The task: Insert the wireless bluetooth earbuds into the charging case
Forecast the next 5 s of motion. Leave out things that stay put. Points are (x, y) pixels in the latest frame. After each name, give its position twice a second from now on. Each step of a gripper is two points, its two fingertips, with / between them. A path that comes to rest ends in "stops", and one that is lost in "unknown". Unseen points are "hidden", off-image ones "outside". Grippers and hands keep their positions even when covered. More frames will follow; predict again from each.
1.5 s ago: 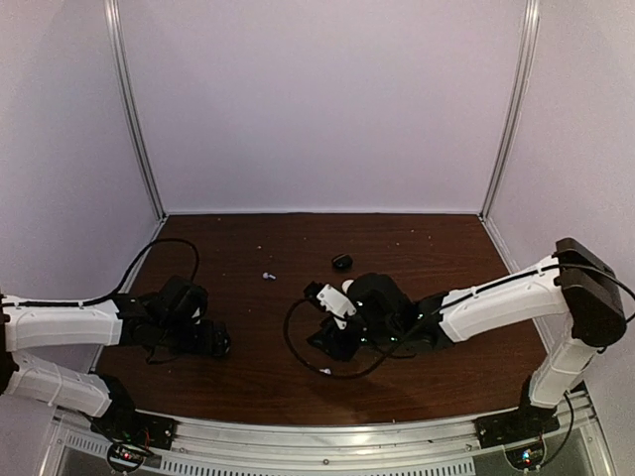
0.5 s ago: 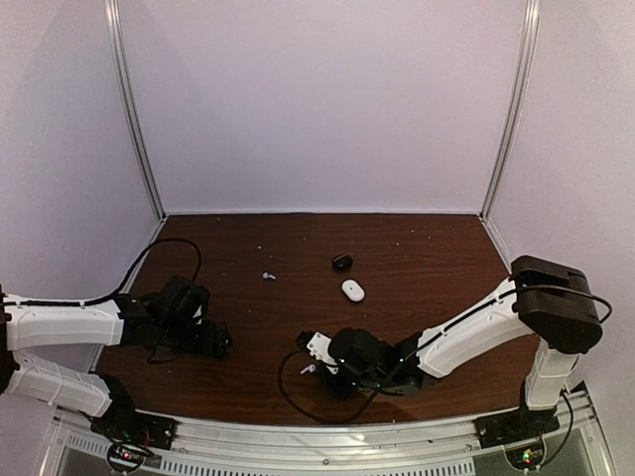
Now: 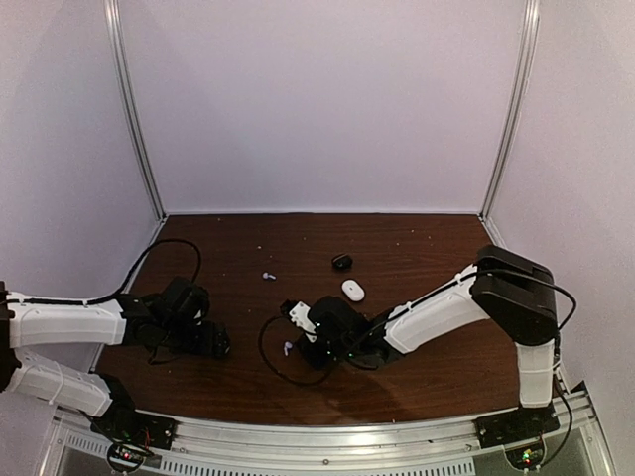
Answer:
purple charging case: hidden hidden hidden (218, 346) (218, 346) (236, 324) (280, 283) (330, 257) (345, 247) (349, 247) (353, 249)
robot's left gripper: (197, 342)/(228, 342) (204, 336)/(237, 342) (215, 319)/(247, 337) (210, 337)/(236, 354) (212, 344)/(228, 354) (219, 340)/(234, 348) (293, 265)/(310, 268) (331, 256)/(347, 254) (342, 251)/(358, 248) (346, 252)/(362, 249) (350, 255)/(366, 252)
robot's right gripper: (297, 345)/(302, 340) (311, 316)/(324, 303) (326, 331)/(338, 316) (326, 327)/(338, 313) (329, 329)/(341, 313) (348, 316)/(369, 295) (361, 291)/(391, 272) (344, 284)/(373, 269) (337, 275)/(364, 262) (348, 263)/(368, 255) (347, 259)/(362, 254)

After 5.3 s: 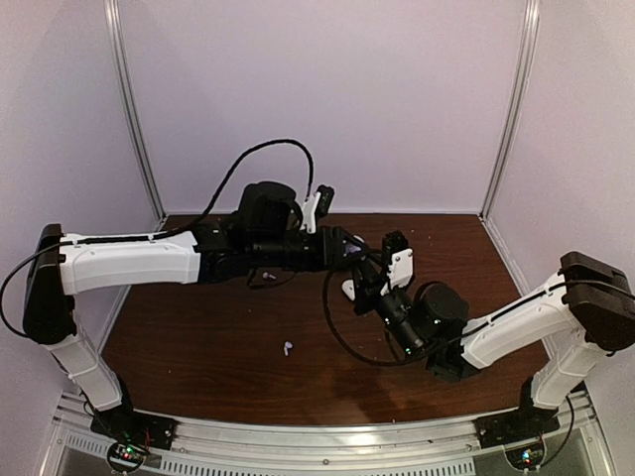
purple charging case: (353, 248) (366, 248) (370, 259) (360, 287) (360, 291) (360, 294) (356, 305) (355, 306) (357, 303) stops
robot's left gripper: (351, 254)/(367, 251) (339, 251)/(368, 251) (321, 239)/(330, 261) (348, 282)/(349, 304) (351, 294)/(351, 305) (355, 290)/(354, 301) (351, 302)/(351, 312) (350, 304)/(350, 314) (351, 299)/(351, 315) (350, 286)/(352, 306) (349, 286)/(352, 303)
robot's right gripper: (350, 256)/(360, 253) (355, 259)/(364, 256) (378, 258)/(383, 251) (359, 299)/(361, 289) (356, 307)/(358, 298) (351, 322)/(354, 301) (348, 324)/(350, 311) (349, 322)/(352, 309) (351, 320)/(352, 309) stops

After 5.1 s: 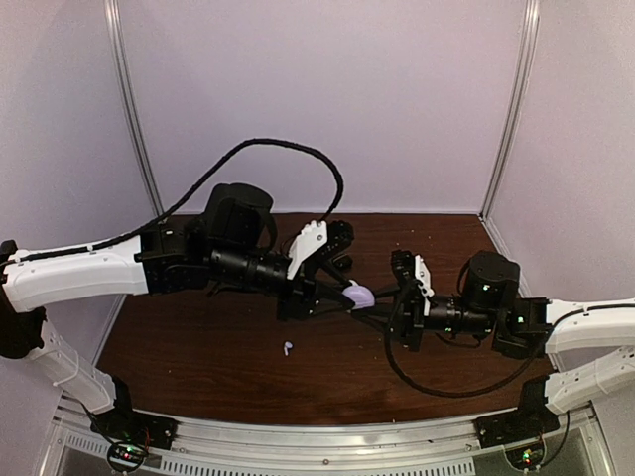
purple charging case: (357, 298) (354, 308) (358, 313) (367, 322) (370, 330) (372, 342) (373, 340) (373, 338) (374, 337) stops
robot's left gripper: (349, 285)/(352, 303) (344, 268)/(349, 289) (329, 257)/(336, 277) (279, 290)/(289, 301) (274, 329)/(286, 337) (274, 334)/(287, 341) (276, 332)/(294, 341) (273, 342)/(291, 353) (265, 340)/(283, 353) (258, 326)/(271, 339) (293, 323)/(298, 341)
robot's right gripper: (351, 315)/(353, 305) (350, 325)/(351, 315) (355, 331)/(356, 321) (364, 341)/(365, 331) (366, 348)/(366, 338) (368, 361)/(369, 349) (369, 357)/(371, 345) stops

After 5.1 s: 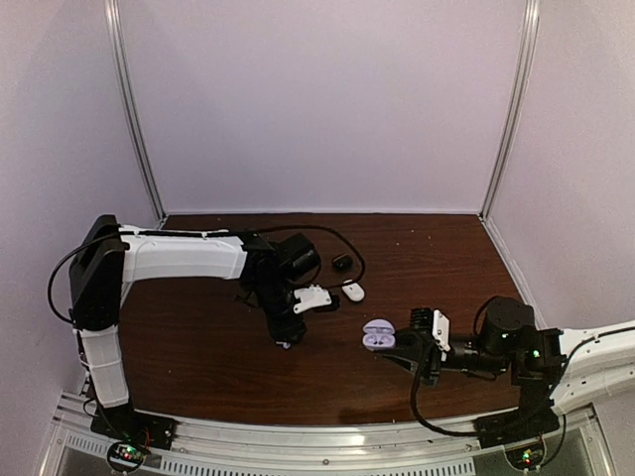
purple charging case: (379, 335) (382, 333) (382, 333) (382, 333) (382, 333) (384, 324) (368, 321) (354, 313) (346, 307) stops
purple earbud: (285, 344) hidden hidden hidden hidden (307, 295) (303, 276) (317, 284) (330, 296) (333, 300) (336, 304)
robot's left gripper: (293, 327)/(298, 344) (289, 335)/(291, 351) (284, 337)/(286, 351) (285, 339)/(286, 352) (285, 341)/(286, 348) (303, 302)/(305, 309) (304, 275)/(305, 281) (317, 282)/(318, 290) (333, 297)/(333, 304) (337, 303)/(337, 310) (336, 305)/(336, 312)
robot's right gripper: (375, 353)/(377, 342) (378, 352)/(380, 341) (378, 352)/(380, 341) (377, 352)/(379, 341) (377, 352)/(379, 341) (378, 342)/(381, 331) (363, 338)/(366, 327) (343, 324)/(346, 314) stops

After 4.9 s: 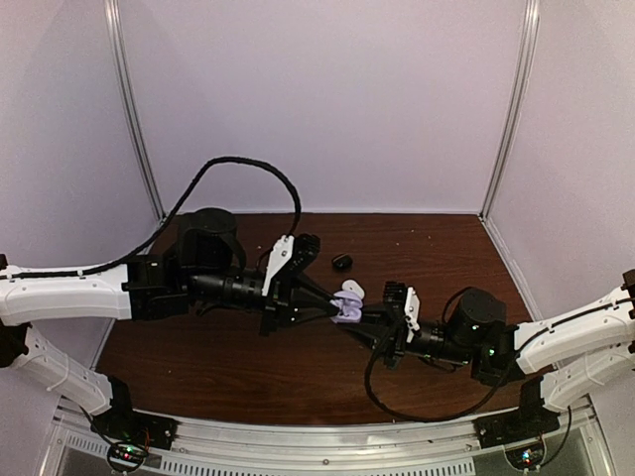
purple charging case: (346, 307) (346, 307) (343, 315) (339, 316) (337, 316) (334, 320) (333, 320) (336, 315) (339, 310) stops
purple earbud: (336, 303) (333, 305) (328, 300) (321, 307) (320, 315) (323, 324) (321, 326) (323, 321) (327, 315) (330, 314) (333, 312)
robot's left gripper: (337, 304)/(337, 311) (334, 306)/(334, 312) (327, 298)/(327, 304) (313, 309)/(314, 316) (316, 316)/(316, 322) (320, 325)/(320, 331) (319, 319)/(319, 338) (307, 306)/(309, 328) (316, 311)/(317, 316) (323, 315)/(323, 318) (313, 299)/(317, 312)
robot's right gripper: (338, 324)/(342, 313) (338, 324)/(342, 314) (338, 331)/(341, 321) (334, 330)/(337, 320) (333, 331)/(336, 322) (331, 337)/(334, 327) (329, 340)/(332, 330) (333, 336)/(336, 326) (335, 327)/(338, 318) stops

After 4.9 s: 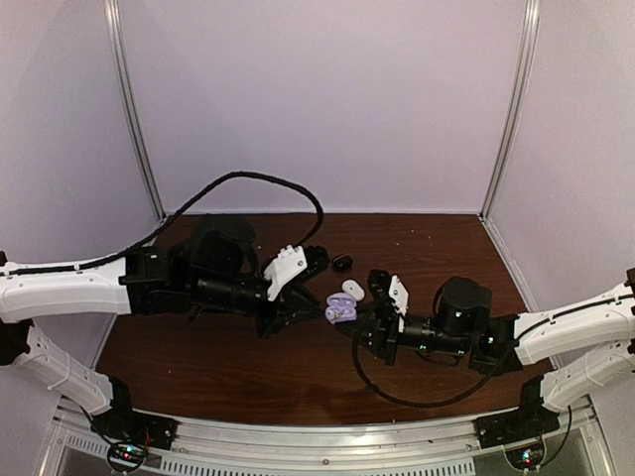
purple charging case: (341, 308) (344, 299) (344, 296) (344, 298) (344, 306) (343, 320) (337, 331) (335, 338) stops
purple earbud: (332, 313) (334, 302) (335, 299) (335, 301) (336, 308) (335, 323) (329, 335) (330, 343) hidden hidden hidden
robot's left gripper: (318, 303)/(321, 313) (317, 293)/(320, 301) (330, 300)/(332, 303) (330, 293)/(332, 296) (313, 276)/(318, 292) (320, 301)/(320, 328) (327, 319)/(324, 346) (330, 328)/(326, 351) (331, 332)/(328, 351) (330, 337)/(325, 361) (328, 337)/(325, 357)
robot's right gripper: (336, 325)/(339, 317) (340, 312)/(345, 305) (337, 313)/(342, 306) (335, 318)/(339, 311) (340, 321)/(343, 313) (339, 337)/(341, 327) (333, 348)/(334, 338) (332, 356)/(332, 345) stops

